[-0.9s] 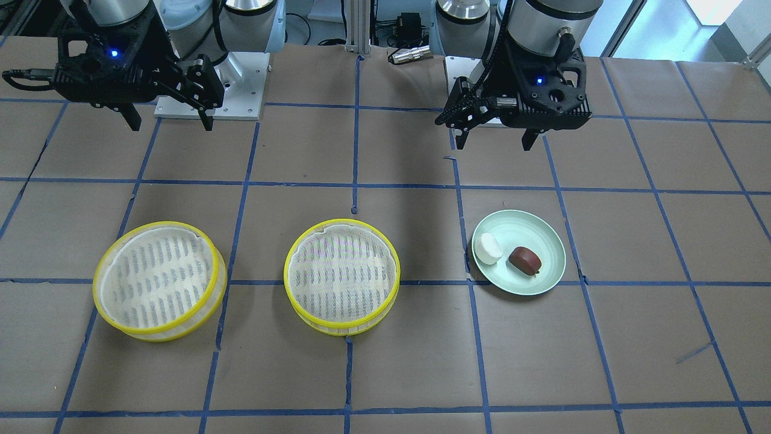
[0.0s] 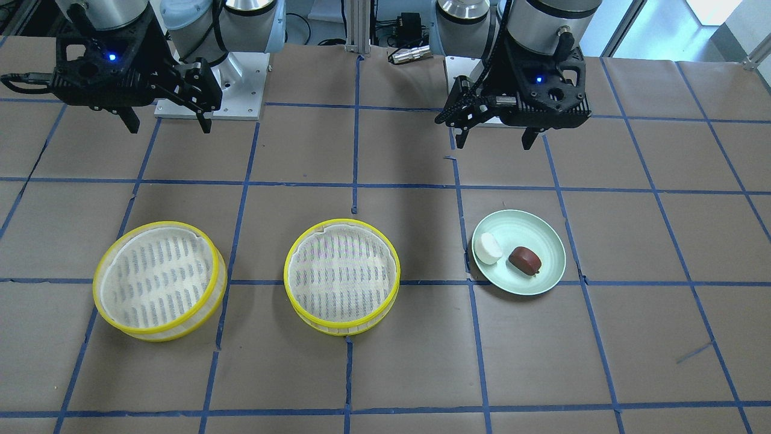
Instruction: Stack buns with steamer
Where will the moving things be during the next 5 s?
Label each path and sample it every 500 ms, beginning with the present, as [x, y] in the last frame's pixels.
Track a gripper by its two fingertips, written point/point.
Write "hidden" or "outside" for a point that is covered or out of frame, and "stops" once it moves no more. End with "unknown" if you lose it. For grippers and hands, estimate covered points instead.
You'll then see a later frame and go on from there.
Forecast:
yellow-rimmed steamer tray: [159, 280] [159, 280] [159, 280] [159, 280] [159, 280] [156, 280] [150, 281] [154, 281] [224, 274] [294, 267] [344, 261]
white bun: [488, 248] hidden hidden hidden hidden hidden hidden [320, 300] hidden hidden hidden
robot's left gripper: [523, 155]/[466, 153] [522, 226]/[477, 225] [507, 251]/[468, 251] [496, 255]/[477, 254] [495, 255]/[491, 255] [457, 254]/[453, 254] [372, 264]/[362, 267] [406, 257]/[363, 268] [508, 251]/[464, 257] [556, 255]/[517, 257] [554, 260]/[523, 262]
robot's right gripper: [187, 143]/[120, 145] [104, 219]/[40, 221] [78, 257]/[21, 260] [98, 257]/[46, 260] [110, 274]/[64, 276] [117, 273]/[96, 274] [91, 281]/[86, 281] [98, 276]/[93, 276] [178, 259]/[173, 258] [266, 241]/[261, 239] [291, 242]/[287, 241]

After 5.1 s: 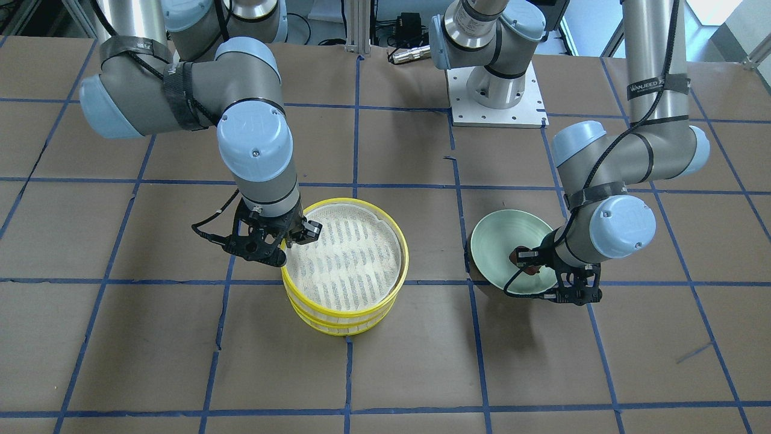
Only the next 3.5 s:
brown bun: [524, 259] [522, 256] [519, 253] [460, 262] [401, 270] [367, 278] [366, 286] [366, 288]
robot's left gripper: [545, 261]/[522, 262] [520, 262]/[510, 262] [522, 257]/[519, 257] [442, 253]/[440, 254] [369, 248]/[362, 250] [405, 246]/[364, 257] [468, 194]/[413, 196] [513, 156]/[452, 152]
robot's right gripper: [291, 242]/[287, 241] [289, 244]/[285, 243] [289, 244]/[284, 242] [295, 245]/[277, 240] [238, 246]/[203, 238] [181, 168]/[137, 162] [208, 113]/[155, 111] [219, 112]/[156, 113]

